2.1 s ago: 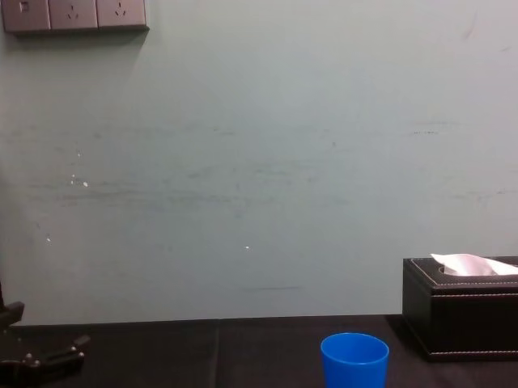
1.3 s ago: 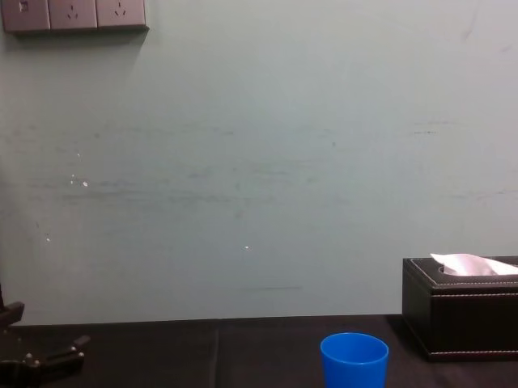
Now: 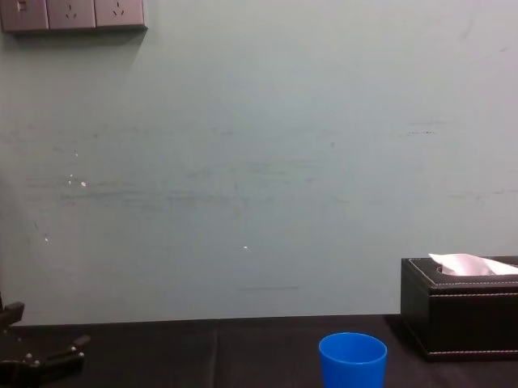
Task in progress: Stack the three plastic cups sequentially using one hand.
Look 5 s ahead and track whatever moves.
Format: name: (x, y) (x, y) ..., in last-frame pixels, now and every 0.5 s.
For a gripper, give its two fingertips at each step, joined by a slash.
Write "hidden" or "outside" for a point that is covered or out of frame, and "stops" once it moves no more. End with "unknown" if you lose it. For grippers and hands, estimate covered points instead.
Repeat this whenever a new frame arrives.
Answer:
purple plastic cup: hidden hidden hidden hidden hidden hidden (470, 384) (465, 349) (438, 292) (401, 272) (379, 278)
right gripper: outside outside outside outside outside outside outside (439, 325)/(481, 297) (414, 288)/(456, 264) (377, 266)/(417, 244) (355, 273)/(394, 251)

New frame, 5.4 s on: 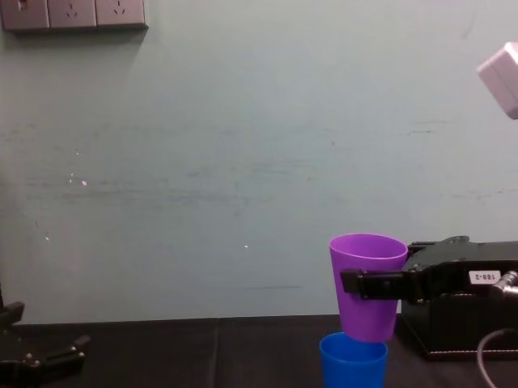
purple plastic cup: (368, 285) (365, 294) (363, 299) (361, 305) (359, 311) (357, 324) (355, 348) (354, 363) stops
right gripper: (344, 280)/(383, 258) (341, 289)/(380, 267) (340, 294)/(378, 271) (338, 302)/(375, 278) (336, 310)/(373, 286) (333, 315)/(373, 289) (331, 316)/(376, 287) (333, 316)/(381, 284) (349, 323)/(395, 287) (367, 376)/(409, 328) outside

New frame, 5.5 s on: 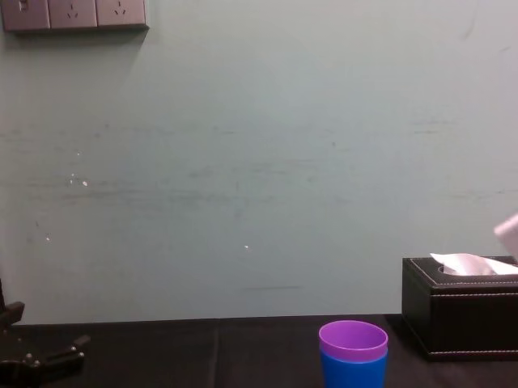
yellow-green plastic cup: hidden hidden hidden hidden hidden hidden hidden hidden hidden (308, 371) (332, 308)
right gripper: outside outside outside outside outside outside outside outside outside (283, 386)/(325, 350) (307, 310)/(347, 281)

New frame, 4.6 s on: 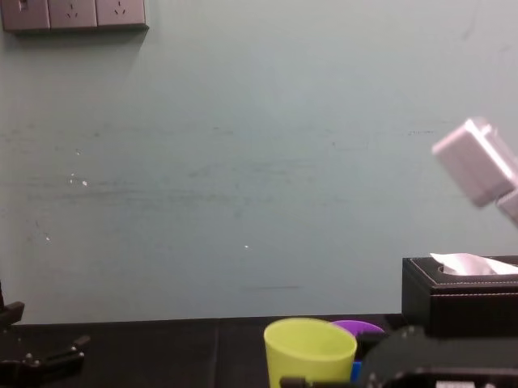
yellow-green plastic cup: (308, 371) (338, 292) (356, 268) (359, 274) (361, 281) (362, 287) (360, 296) (359, 302) (356, 325) (353, 356) (353, 356)
right gripper: (283, 386)/(325, 350) (313, 290)/(353, 264) (333, 264)/(371, 244) (336, 271)/(373, 251) (339, 278)/(376, 258) (338, 284)/(376, 264) (337, 294)/(374, 273) (336, 302)/(373, 279) (334, 304)/(376, 279) (336, 304)/(385, 275) (345, 298)/(395, 271)

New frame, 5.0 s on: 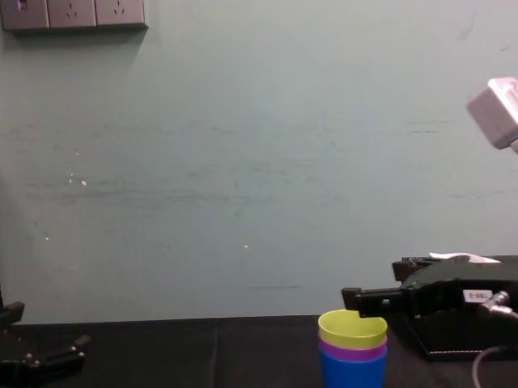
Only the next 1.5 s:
right gripper: (345, 298)/(395, 271) (396, 318)/(442, 289) (447, 338)/(490, 307) (478, 350)/(516, 318)

